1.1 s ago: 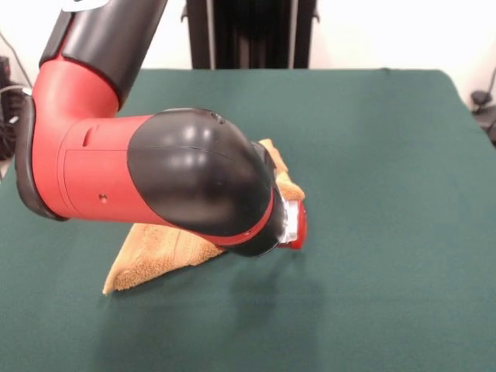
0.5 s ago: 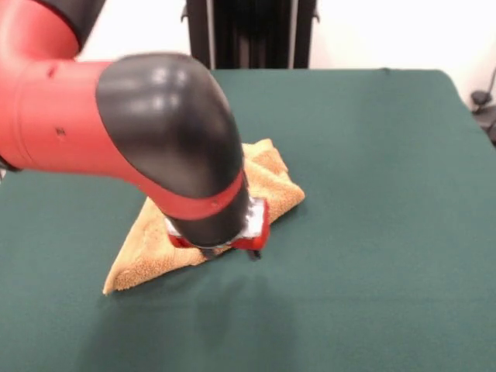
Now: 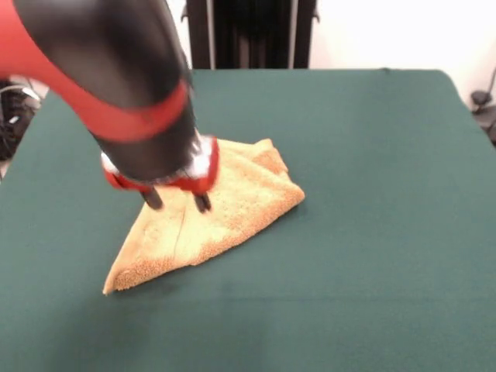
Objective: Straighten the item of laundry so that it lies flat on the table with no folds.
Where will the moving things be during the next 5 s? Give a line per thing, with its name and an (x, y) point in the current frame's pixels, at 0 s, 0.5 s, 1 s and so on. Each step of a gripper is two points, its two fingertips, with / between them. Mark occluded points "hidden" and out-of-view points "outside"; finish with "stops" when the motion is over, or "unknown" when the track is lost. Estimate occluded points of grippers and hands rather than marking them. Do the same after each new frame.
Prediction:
gripper: (196, 207)/(162, 204) (153, 100)/(114, 97) (145, 35)/(103, 32) (158, 32)/(117, 30) (173, 41)/(133, 40) (200, 55)/(160, 54) (240, 92)/(201, 92) (250, 121)/(211, 121) (241, 144)/(206, 144) (253, 166)/(222, 167) (259, 181)/(229, 182)

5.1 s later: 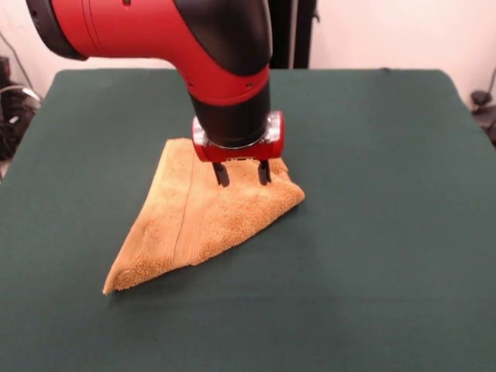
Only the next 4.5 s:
gripper: (260, 182)/(230, 183) (264, 187)/(234, 188) (291, 166)/(260, 166) (295, 148)/(260, 147) (268, 165)/(233, 164) (281, 171)/(248, 170) (296, 170)/(264, 170) (283, 182)/(252, 181) (280, 194)/(251, 194) (282, 198)/(253, 198)

